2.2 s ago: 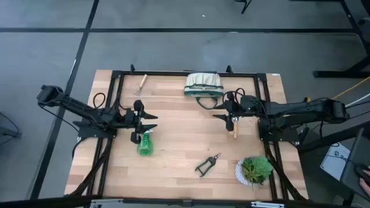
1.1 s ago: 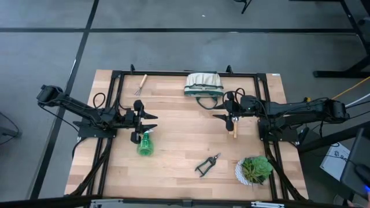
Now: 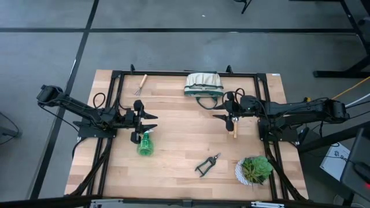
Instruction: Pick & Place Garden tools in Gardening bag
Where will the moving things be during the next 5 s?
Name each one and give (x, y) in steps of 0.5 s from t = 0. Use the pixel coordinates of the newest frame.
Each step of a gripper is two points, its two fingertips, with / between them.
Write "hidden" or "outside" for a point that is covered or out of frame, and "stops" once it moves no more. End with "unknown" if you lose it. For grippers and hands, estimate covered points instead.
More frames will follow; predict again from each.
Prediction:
robot's right gripper: (213, 115)/(214, 109) (215, 114)/(215, 108) (216, 110)/(217, 103) (212, 108)/(214, 101) (211, 106)/(213, 99) (212, 106)/(213, 99) (211, 109)/(212, 102) (211, 101)/(213, 94) (208, 95)/(210, 89) (209, 90)/(210, 84) (212, 86)/(214, 80)

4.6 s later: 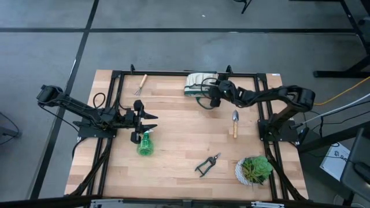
cream and green canvas gardening bag: (204, 86) (205, 84) (204, 83) (197, 90) (200, 108) (200, 113) (196, 112) (189, 107) (187, 104) (186, 100) (187, 98)
robot's left gripper: (158, 118)/(157, 125) (158, 118)/(157, 125) (158, 118)/(157, 125) (158, 118)/(157, 125) (158, 118)/(157, 125) (158, 118)/(157, 125) (158, 118)/(157, 125) (158, 118)/(157, 125) (158, 119)/(158, 125) (169, 114)/(169, 120) (182, 109)/(183, 115)
robot's right gripper: (209, 89)/(211, 83) (213, 84)/(215, 79) (213, 79)/(213, 79) (205, 83)/(205, 83) (203, 98)/(203, 98) (204, 108)/(204, 108) (198, 101)/(198, 101) (193, 97)/(193, 97) (191, 91)/(191, 91) (191, 90)/(191, 90) (191, 88)/(191, 88)

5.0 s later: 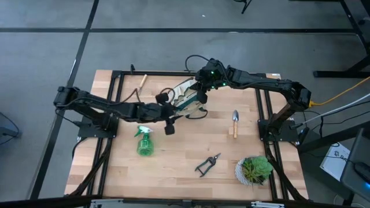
cream and green canvas gardening bag: (187, 98) (186, 98) (186, 95) (185, 97) (185, 99) (180, 109) (177, 107) (176, 102) (175, 99) stops
robot's left gripper: (182, 109)/(183, 115) (178, 101)/(181, 109) (175, 98)/(178, 106) (174, 95)/(178, 101) (177, 98)/(177, 98) (172, 100)/(172, 101) (169, 101)/(169, 101) (165, 96)/(166, 97) (166, 93)/(169, 95) (166, 86)/(169, 90) (164, 88)/(166, 94)
robot's right gripper: (191, 88)/(191, 88) (191, 86)/(191, 86) (190, 85)/(190, 85) (191, 86)/(191, 86) (191, 87)/(191, 87) (188, 90)/(188, 87) (193, 98)/(192, 91) (197, 101)/(196, 95) stops

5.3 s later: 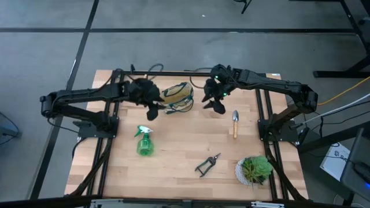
cream and green canvas gardening bag: (175, 98) (175, 98) (178, 97) (185, 94) (192, 92) (196, 91) stops
robot's left gripper: (164, 102)/(165, 107) (155, 108)/(158, 113) (148, 108)/(152, 113) (157, 108)/(160, 113) (176, 102)/(178, 107) (173, 98)/(175, 103) (164, 90)/(167, 95) (164, 90)/(167, 95) (163, 90)/(167, 95) (163, 89)/(166, 94) (157, 85)/(162, 88)
robot's right gripper: (205, 109)/(203, 103) (214, 118)/(211, 113) (221, 117)/(219, 110) (224, 116)/(223, 109) (223, 116)/(222, 109) (223, 116)/(222, 109) (224, 116)/(223, 109) (227, 109)/(228, 102) (227, 111)/(228, 104) (228, 102)/(231, 96) (228, 103)/(231, 96)

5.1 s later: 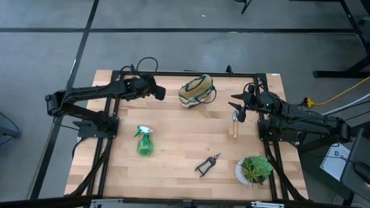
small wooden-handled hand rake: hidden (141, 85) (141, 85) (141, 85) (141, 85) (144, 86) (150, 85) (159, 80) (172, 76) (182, 79) (190, 83)
robot's left gripper: (154, 85)/(159, 87) (142, 85)/(147, 87) (143, 81)/(148, 82) (143, 80)/(148, 81) (144, 80)/(147, 82) (147, 83)/(149, 83) (154, 82)/(156, 82) (162, 75)/(163, 76) (178, 68)/(180, 69) (188, 74)/(189, 75) (197, 81)/(198, 83)

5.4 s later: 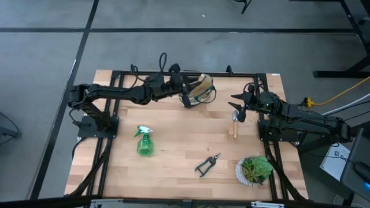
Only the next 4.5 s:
small wooden-handled hand rake: (195, 86) (198, 84) (198, 81) (203, 76) (209, 82) (207, 83) (204, 84) (201, 85) (198, 86) (198, 88)
robot's left gripper: (200, 79)/(201, 81) (204, 76)/(205, 78) (203, 73)/(204, 75) (209, 69)/(210, 71) (214, 76)/(215, 79) (212, 77)/(213, 80) (208, 78)/(209, 80) (203, 78)/(205, 80) (206, 80)/(207, 82) (201, 82)/(203, 84)

